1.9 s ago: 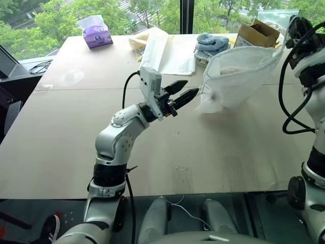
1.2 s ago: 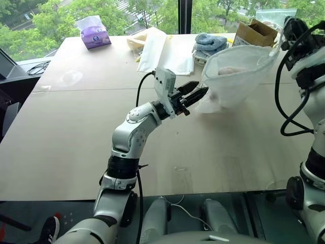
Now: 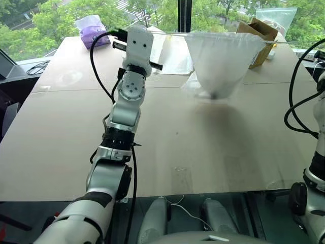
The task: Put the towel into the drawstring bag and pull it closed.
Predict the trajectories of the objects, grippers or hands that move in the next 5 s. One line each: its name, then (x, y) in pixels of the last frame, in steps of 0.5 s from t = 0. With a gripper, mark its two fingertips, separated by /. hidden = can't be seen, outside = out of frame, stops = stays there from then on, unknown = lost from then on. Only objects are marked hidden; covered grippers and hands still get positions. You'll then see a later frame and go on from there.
white drawstring bag: (221, 63) (204, 72) (191, 88) (184, 106) (185, 106) (185, 106) (186, 105) (193, 95) (219, 74) (216, 72) (218, 71)
left gripper: (138, 32)/(141, 32) (129, 44)/(131, 45) (127, 53)/(129, 53) (128, 53)/(131, 53) (129, 53)/(131, 54) (129, 53)/(132, 54) (129, 53)/(132, 54) (132, 53)/(135, 53) (148, 51)/(150, 51) (144, 48)/(146, 48) (144, 44)/(147, 45)
right gripper: outside (288, 65)/(294, 58) (265, 79)/(275, 74) (240, 93)/(258, 84) (208, 113)/(219, 107) (175, 134)/(181, 130) (162, 144)/(164, 142) (201, 121)/(204, 119) (269, 77)/(272, 75) (285, 75)/(288, 74) (302, 72)/(304, 71)

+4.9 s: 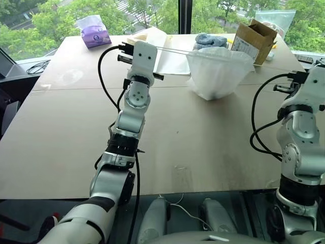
white drawstring bag: (217, 72) (218, 70) (219, 68) (219, 67) (219, 67) (217, 68) (215, 69) (198, 88) (196, 104) (197, 141) (197, 149)
left gripper: (145, 46)/(148, 46) (140, 38)/(143, 40) (135, 31)/(138, 33) (130, 25)/(133, 27) (129, 27)/(132, 29) (125, 27)/(128, 29) (122, 26)/(125, 29) (128, 59)/(131, 60) (151, 91)/(164, 101) (151, 125)/(166, 138) (142, 138)/(157, 152)
right gripper: (301, 73)/(303, 72) (306, 68)/(308, 67) (311, 64)/(314, 63) (315, 60)/(318, 59) (315, 60)/(318, 59) (314, 61)/(317, 59) (313, 62)/(316, 61) (290, 82)/(301, 79) (245, 106)/(260, 102) (248, 130)/(264, 126) (252, 149)/(267, 143)

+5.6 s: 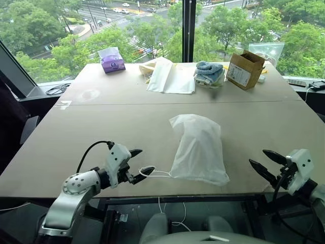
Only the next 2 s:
left gripper: (142, 150)/(154, 167) (142, 149)/(154, 166) (142, 149)/(154, 165) (140, 149)/(154, 163) (137, 148)/(154, 160)

